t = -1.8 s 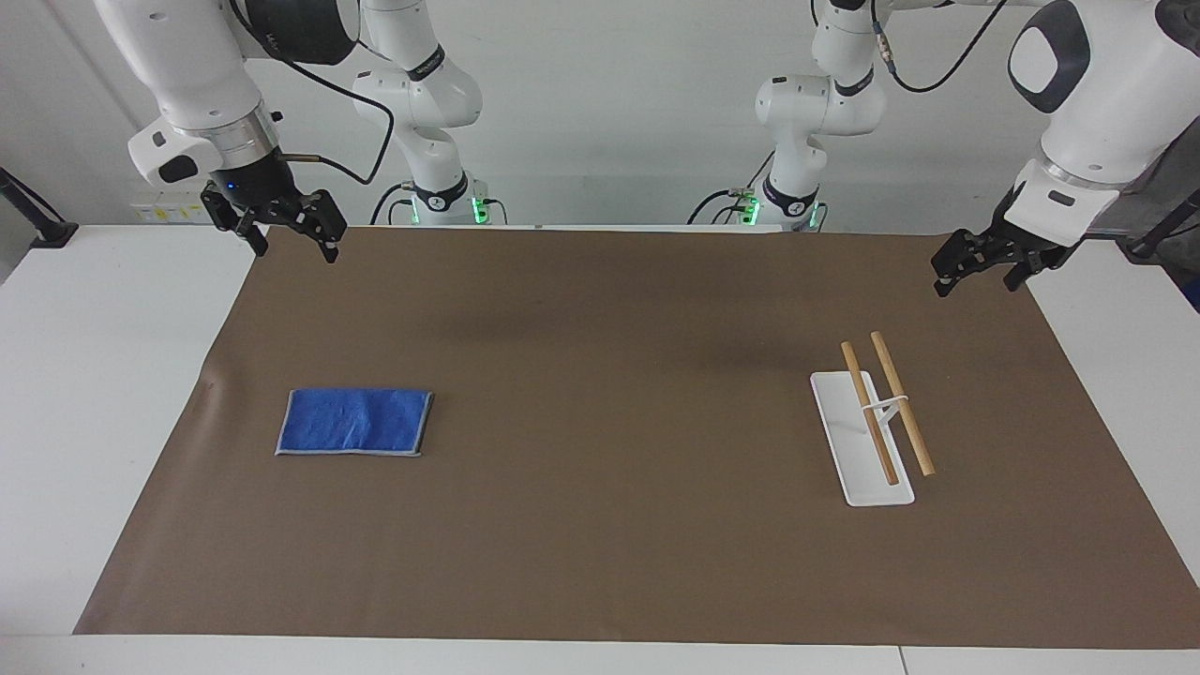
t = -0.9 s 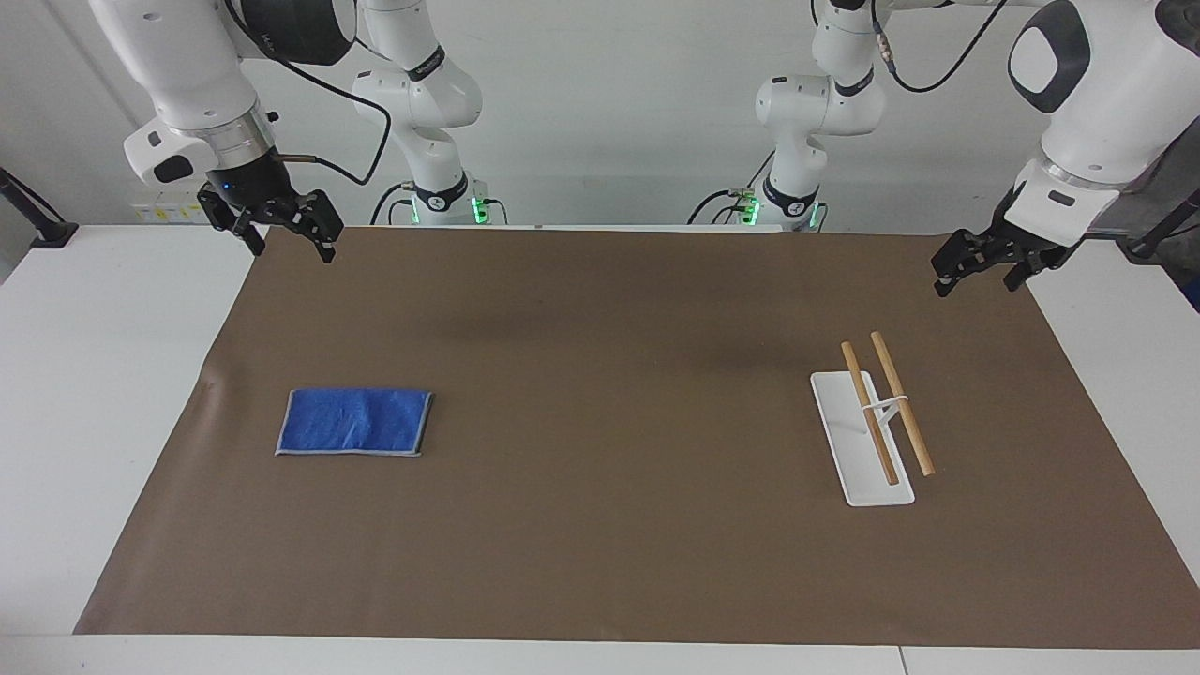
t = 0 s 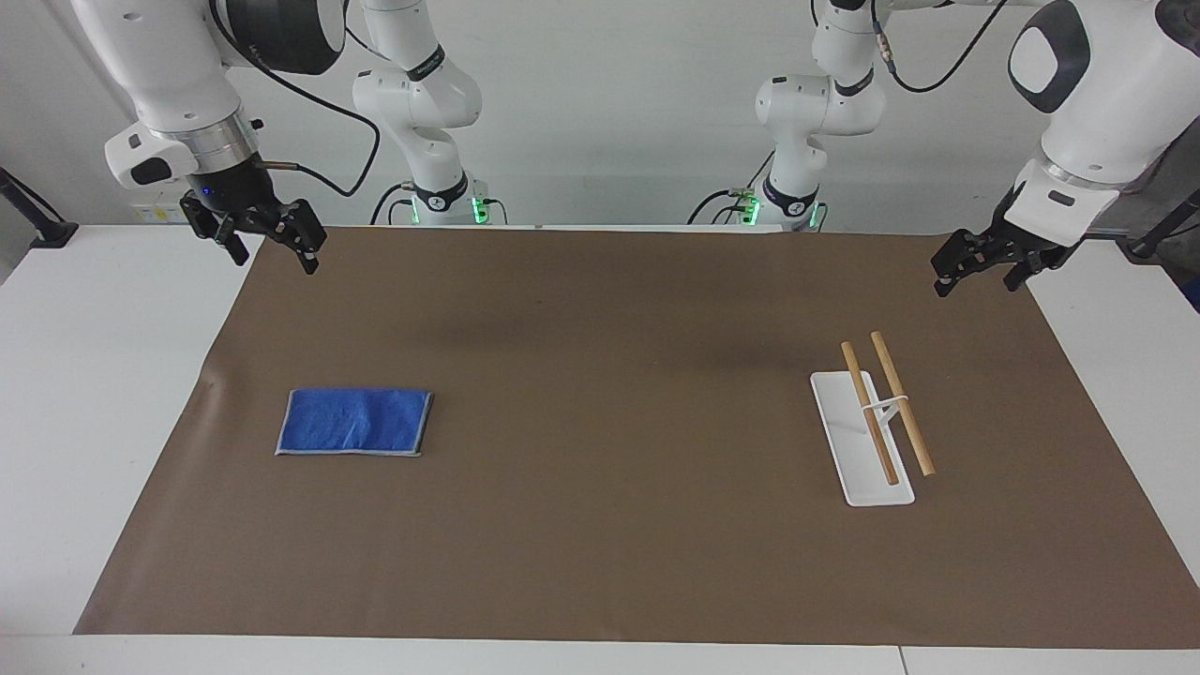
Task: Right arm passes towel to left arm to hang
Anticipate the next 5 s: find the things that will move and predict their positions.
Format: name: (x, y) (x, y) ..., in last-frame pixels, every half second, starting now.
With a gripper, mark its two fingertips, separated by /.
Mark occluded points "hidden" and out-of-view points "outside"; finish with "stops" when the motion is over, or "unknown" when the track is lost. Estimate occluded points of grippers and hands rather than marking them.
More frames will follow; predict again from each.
robot's right gripper: (246, 260)/(310, 268) (240, 281)/(305, 288) (258, 325)/(318, 332) (269, 377)/(325, 383) (283, 397)/(336, 403) (302, 413)/(353, 417) (308, 422)/(358, 426) (308, 422)/(359, 426) (322, 426)/(349, 427) (330, 427)/(343, 428) (335, 426)/(337, 426)

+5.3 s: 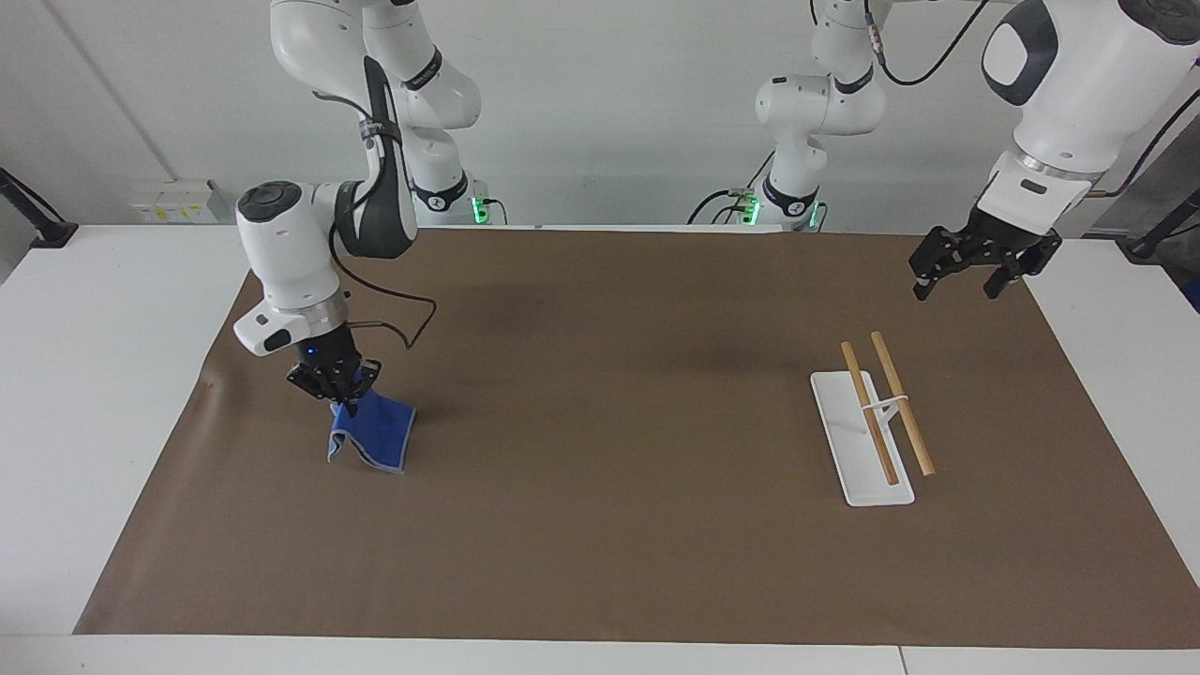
blue towel: (373, 429) (441, 402) (506, 372) (556, 353) (602, 326) (625, 301) (637, 279) (626, 294) (606, 310) (629, 293) (649, 270)
robot's left gripper: (924, 294)/(989, 292) (889, 301)/(939, 299) (824, 308)/(852, 297) (751, 326)/(756, 304) (707, 326)/(698, 298) (686, 325)/(670, 292) (690, 325)/(663, 289) (694, 318)/(669, 279) (702, 314)/(678, 274) stops
robot's right gripper: (348, 415)/(350, 415) (434, 381)/(436, 381) (511, 353)/(513, 352) (556, 336)/(558, 335) (604, 310)/(606, 309) (626, 286)/(628, 285) (640, 267)/(642, 266) (629, 279)/(630, 278) (604, 295)/(605, 293) (628, 280)/(630, 279) (652, 265)/(654, 265)

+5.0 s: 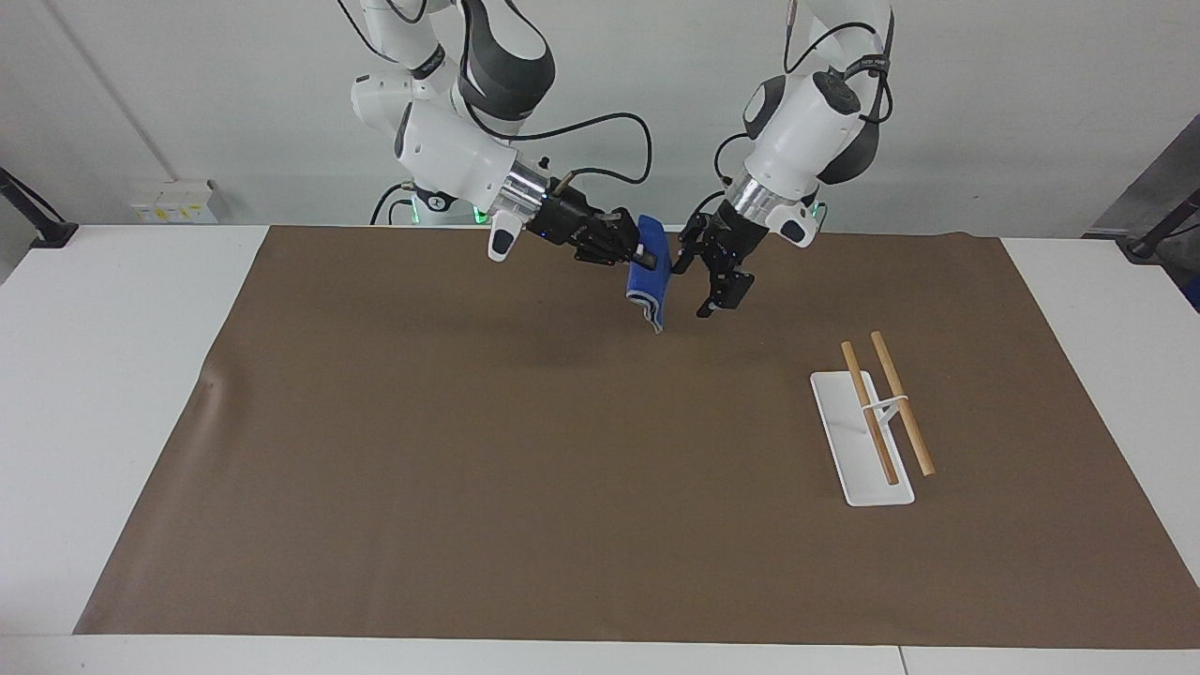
blue towel: (649, 270) (654, 266) (643, 283) (660, 278) (668, 273) (669, 272) (667, 276) (675, 299) (694, 331) (784, 359) (853, 369)
robot's left gripper: (702, 314)/(678, 274) (702, 314)/(678, 274) (702, 313)/(678, 273) (701, 311)/(677, 272) (701, 310)/(675, 270) (691, 305)/(678, 286) (686, 300)/(686, 299) (692, 308)/(692, 307) (722, 321)/(722, 320) (813, 352)/(813, 352) (878, 390)/(878, 390)
robot's right gripper: (652, 266)/(653, 265) (661, 262)/(663, 261) (644, 275)/(645, 274) (656, 278)/(657, 278) (670, 269)/(672, 269) (671, 269)/(672, 268) (668, 269)/(672, 267) (647, 269)/(671, 260) (568, 293)/(606, 281) (474, 276)/(521, 272) (431, 276)/(485, 274)

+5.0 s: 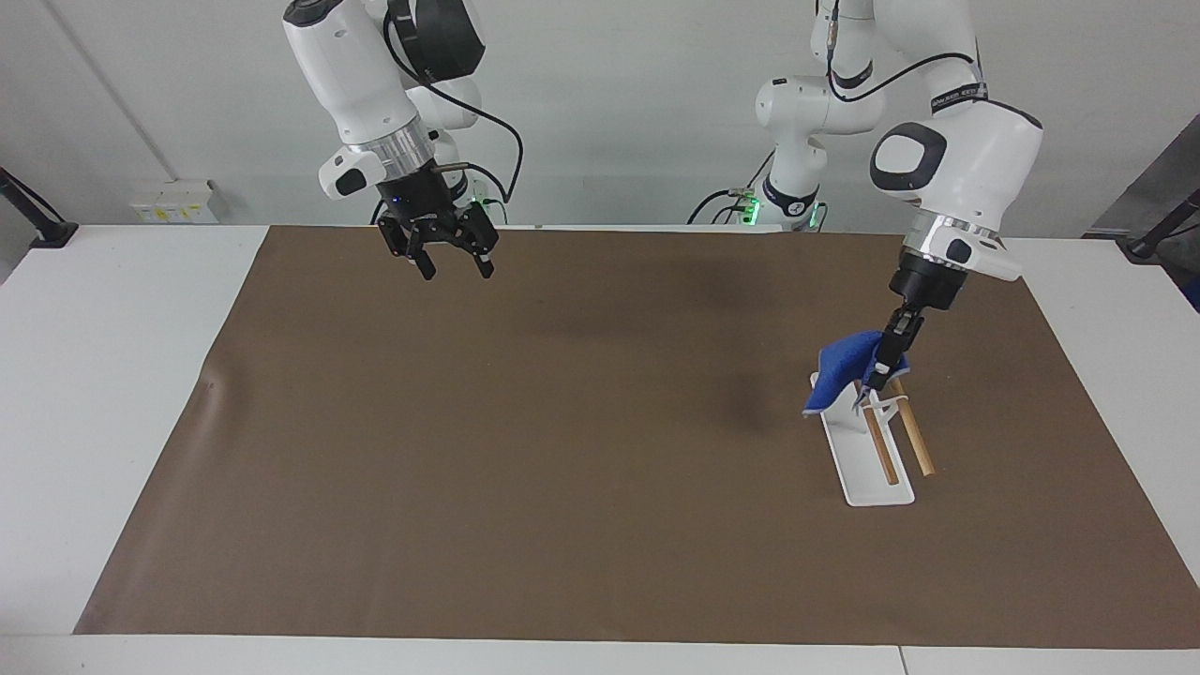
blue towel: (851, 367) (886, 413) (888, 420) (902, 424) (923, 427) (928, 426) (919, 426) (901, 420) stops
robot's left gripper: (877, 388)/(877, 388) (929, 441)/(929, 440) (915, 444)/(915, 443) (948, 445)/(948, 445) (981, 443)/(981, 443) (990, 444)/(990, 444) (979, 443)/(979, 443) (952, 424)/(952, 424) (937, 415)/(940, 408) (944, 415)/(952, 394) (963, 380)/(990, 358)
robot's right gripper: (433, 276)/(487, 274) (364, 268)/(424, 274) (317, 253)/(380, 264) (312, 241)/(377, 251) (303, 245)/(369, 250) (290, 244)/(357, 249) stops

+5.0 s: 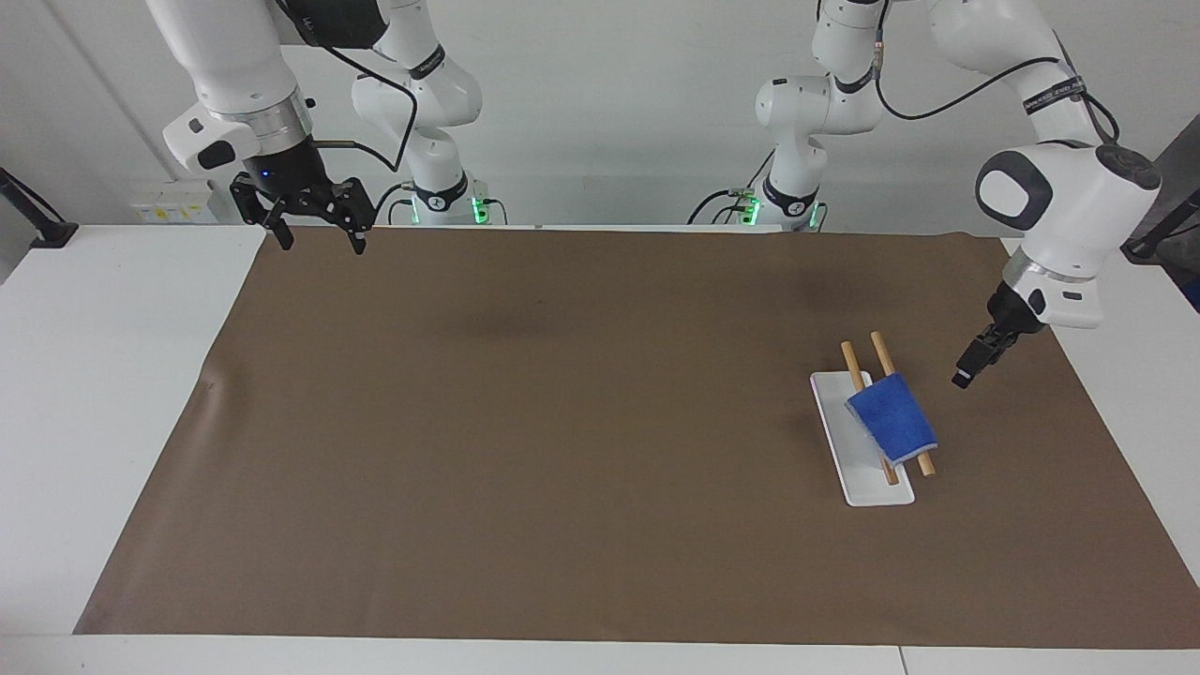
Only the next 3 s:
robot's left gripper: (963, 381)/(989, 359) (978, 346)/(1010, 324) (948, 276)/(992, 259) (912, 255)/(967, 242) (914, 275)/(971, 265) (888, 291)/(945, 282) (903, 296)/(959, 288)

